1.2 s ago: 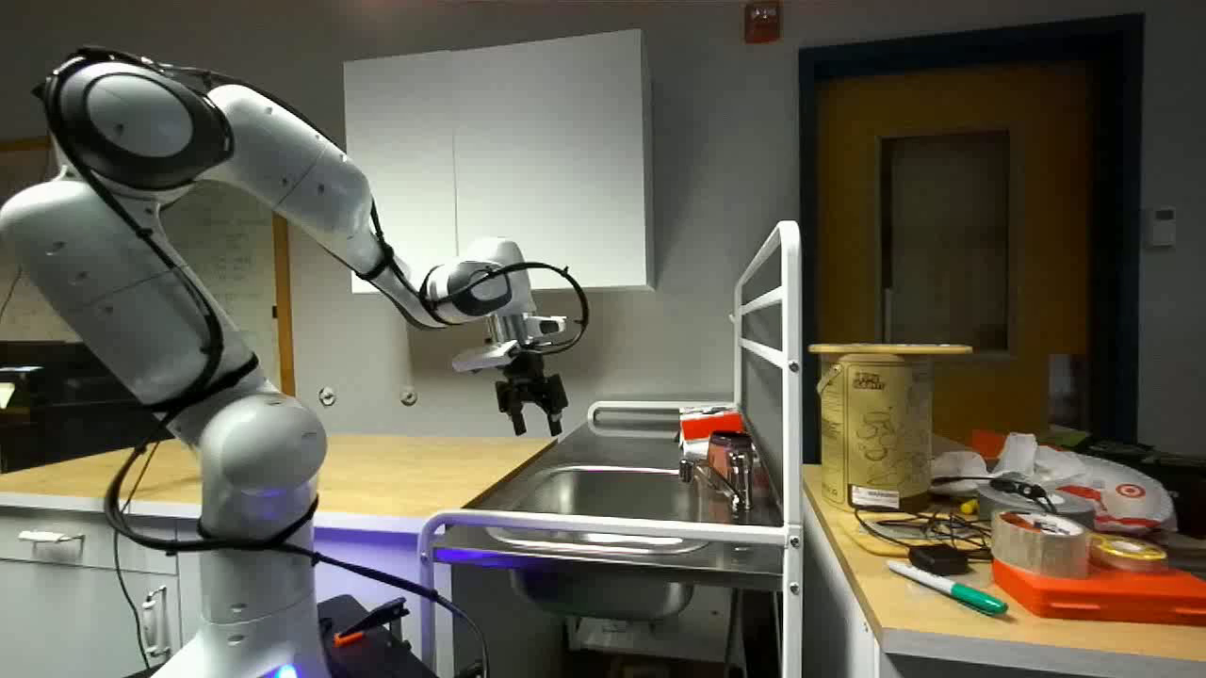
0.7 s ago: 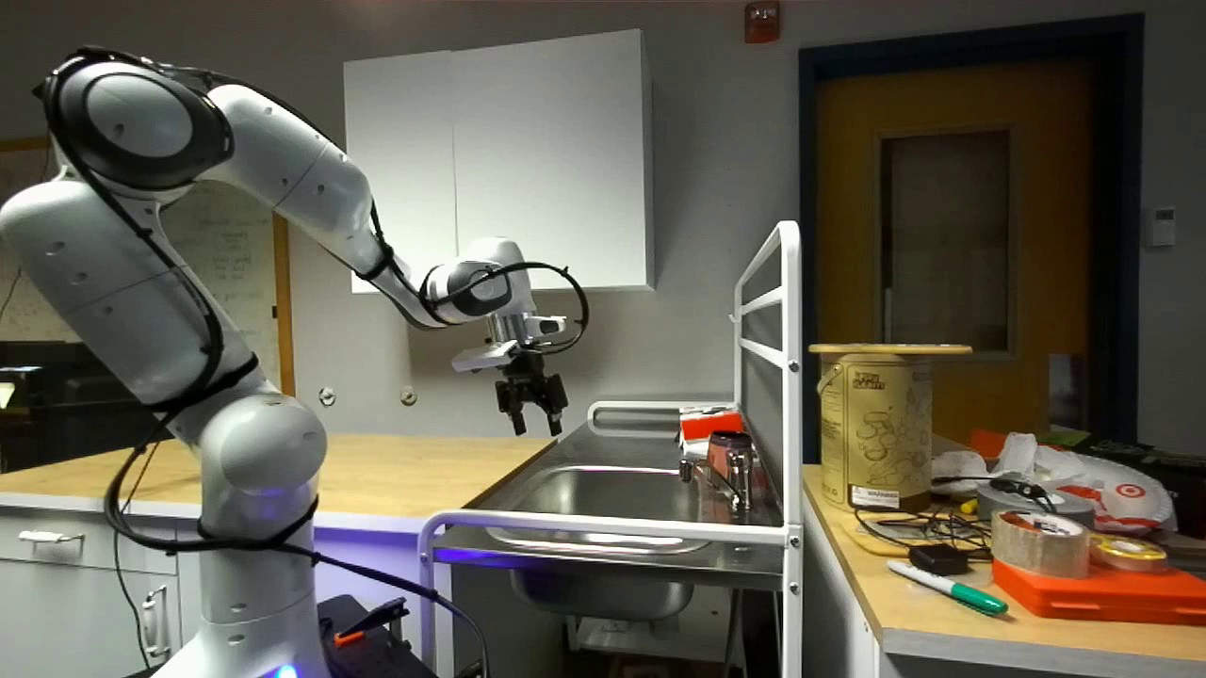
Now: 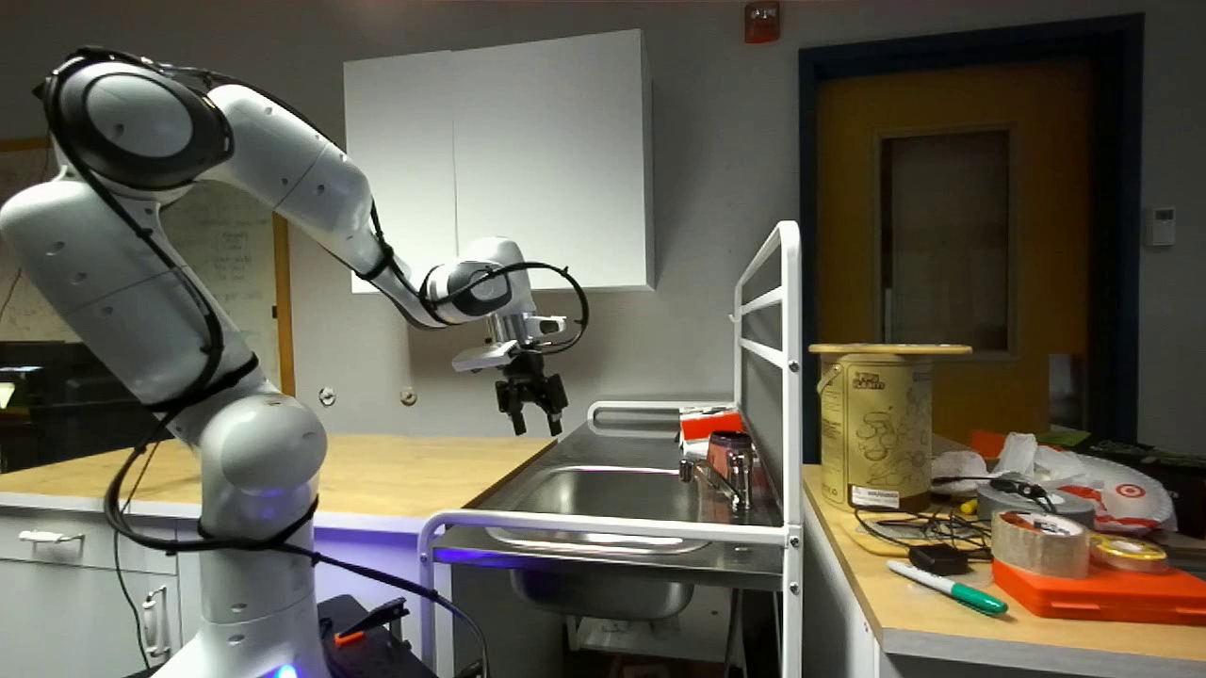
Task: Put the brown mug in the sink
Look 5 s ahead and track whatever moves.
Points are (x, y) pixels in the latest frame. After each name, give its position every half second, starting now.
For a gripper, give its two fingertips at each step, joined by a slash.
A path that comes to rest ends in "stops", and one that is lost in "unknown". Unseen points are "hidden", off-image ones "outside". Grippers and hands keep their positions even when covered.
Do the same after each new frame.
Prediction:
gripper: (557, 434)/(523, 434) (575, 428)/(542, 427) (625, 407)/(592, 408) (651, 417)/(617, 418) (685, 406)/(651, 412) (710, 399)/(675, 406) (723, 426)/(687, 429) (730, 443)/(694, 443) (724, 457)/(702, 457) (715, 457)/(710, 457) (712, 456)/(708, 456)

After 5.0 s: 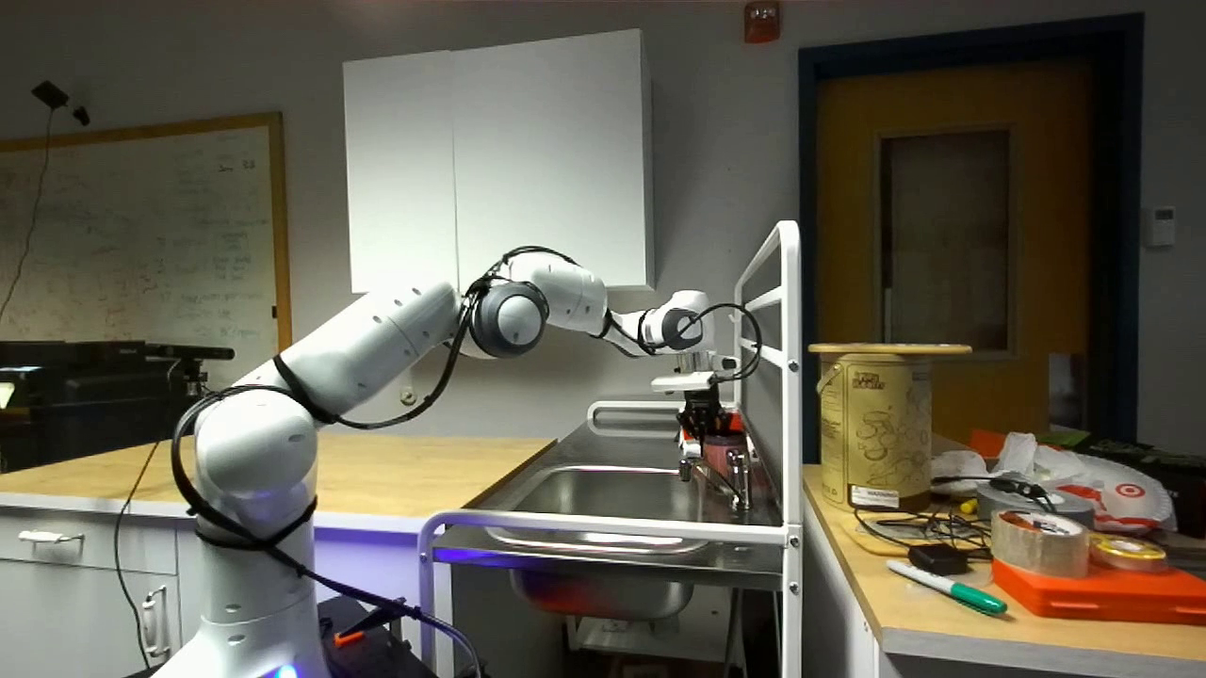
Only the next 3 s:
brown mug: (724, 458) (700, 463) (676, 469) (659, 485) (642, 501) (625, 517) (622, 529)
gripper: (712, 456)/(708, 456) (689, 455)/(685, 454) (662, 467)/(658, 467) (633, 488)/(630, 488) (616, 492)/(613, 492) (611, 512)/(608, 511) (614, 519)/(602, 514)

